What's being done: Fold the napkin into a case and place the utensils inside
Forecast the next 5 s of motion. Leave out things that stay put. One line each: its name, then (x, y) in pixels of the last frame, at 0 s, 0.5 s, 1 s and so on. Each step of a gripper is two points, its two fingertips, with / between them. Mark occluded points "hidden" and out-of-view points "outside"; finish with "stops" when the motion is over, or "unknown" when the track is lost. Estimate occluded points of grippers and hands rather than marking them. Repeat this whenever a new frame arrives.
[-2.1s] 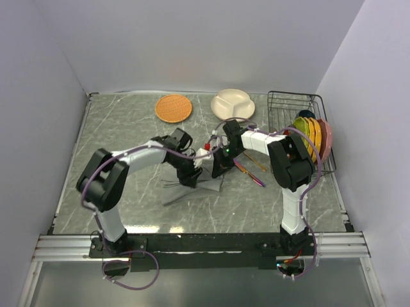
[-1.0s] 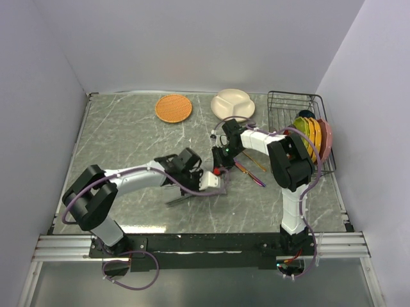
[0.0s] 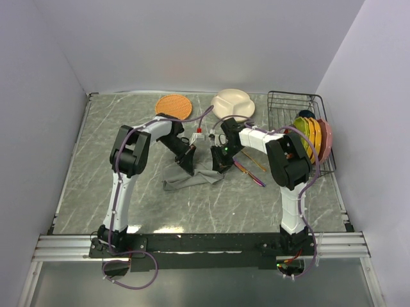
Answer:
grey cloth napkin: (190, 177) (190, 177) (190, 177) (190, 177) (190, 177) (189, 176) (188, 175) (186, 179) (183, 186) (183, 191) (184, 190)
robot's left gripper: (194, 175)/(194, 175) (193, 177)/(193, 177) (193, 177)/(193, 177) (193, 177)/(193, 177) (193, 177)/(193, 177) (192, 176)/(192, 176) (171, 155)/(173, 154) (136, 138)/(142, 141) (160, 165)/(163, 176) (188, 180)/(188, 191) (189, 186)/(189, 188)
robot's right gripper: (213, 176)/(214, 176) (209, 165)/(217, 163) (204, 163)/(209, 150) (199, 175)/(200, 159) (201, 177)/(201, 168) (201, 172)/(201, 172) (200, 171)/(200, 171) (197, 169)/(197, 169) (195, 188)/(195, 188) stops

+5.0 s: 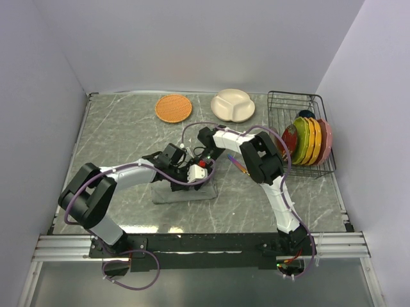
robot's left gripper: (189, 186)/(189, 189) (189, 188)/(189, 188) (189, 186)/(189, 186) (189, 186)/(189, 186) (189, 179)/(190, 186) (201, 176)/(202, 185) (206, 182)/(206, 184) (205, 183)/(206, 188) (205, 187)/(205, 187) (204, 188)/(204, 188) (202, 194)/(202, 194)
robot's right gripper: (196, 189)/(196, 189) (203, 177)/(207, 174) (205, 185)/(210, 182) (204, 184)/(208, 182) (206, 183)/(206, 183) (206, 184)/(206, 184) (207, 183)/(207, 183) (207, 183)/(207, 183) (206, 184)/(210, 183) (208, 182)/(208, 182) (209, 183)/(211, 182)

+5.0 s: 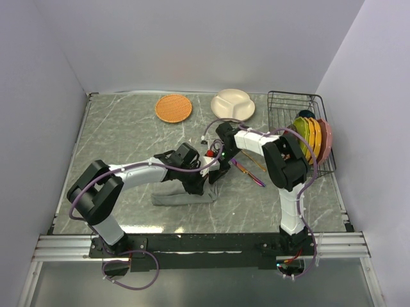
grey cloth napkin: (184, 193) (181, 194) (181, 194) (181, 194) (181, 193) (181, 193) (181, 193) (181, 193) (181, 191) (183, 187) (184, 184)
robot's left gripper: (202, 194)/(202, 194) (194, 189)/(194, 189) (196, 189)/(196, 189) (196, 191)/(196, 191) (195, 192)/(195, 192) (195, 192)/(195, 192) (196, 192)/(196, 192) (196, 190)/(196, 190) (199, 184)/(199, 184) (201, 182)/(201, 182) (203, 180)/(203, 180)
robot's right gripper: (209, 183)/(211, 183) (209, 184)/(210, 183) (208, 182)/(211, 180) (206, 174)/(209, 172) (203, 172)/(204, 170) (203, 181)/(206, 177) (204, 184)/(207, 179) (207, 180)/(207, 180) (204, 177)/(204, 177) stops

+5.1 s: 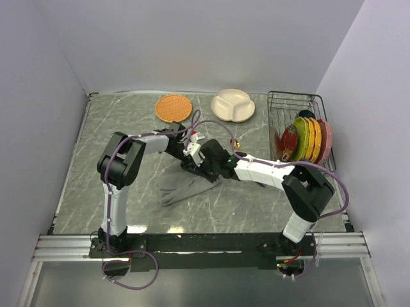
grey cloth napkin: (184, 184) (184, 182) (182, 181) (182, 181) (182, 181) (182, 181) (182, 181) (185, 179) (188, 174) stops
robot's left gripper: (205, 176)/(205, 176) (203, 175)/(203, 175) (198, 172)/(199, 171) (185, 167)/(187, 165) (166, 145)/(166, 145) (177, 167)/(182, 166) (182, 177)/(187, 182) (187, 181)/(187, 181) (189, 170)/(189, 170) stops

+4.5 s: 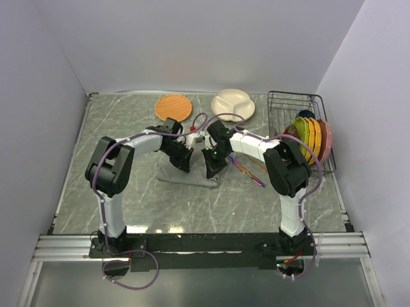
robot's left gripper: (189, 171)/(189, 171) (189, 171)/(189, 171) (188, 167)/(190, 168) (197, 172)/(198, 172) (202, 181)/(202, 181) (207, 176)/(207, 176) (209, 175)/(209, 175) (207, 173)/(209, 172) (179, 152)/(184, 155) (186, 163)/(188, 169) (187, 166)/(189, 171)

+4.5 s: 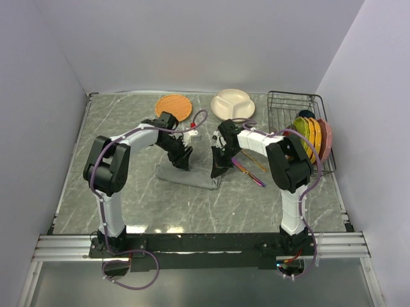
robot's left gripper: (186, 163)/(188, 169) (187, 166)/(189, 171) (187, 169)/(189, 175) (190, 169)/(190, 169) (193, 168)/(193, 168) (195, 166)/(195, 166) (195, 166)/(195, 166) stops
robot's right gripper: (212, 178)/(212, 178) (212, 175)/(212, 175) (212, 175)/(212, 175) (211, 175)/(211, 175) (210, 171)/(210, 171) (209, 167)/(215, 167) (218, 161)/(229, 157) (208, 164)/(211, 161) (201, 171)/(202, 169) (207, 174)/(207, 174) (210, 171)/(210, 170)

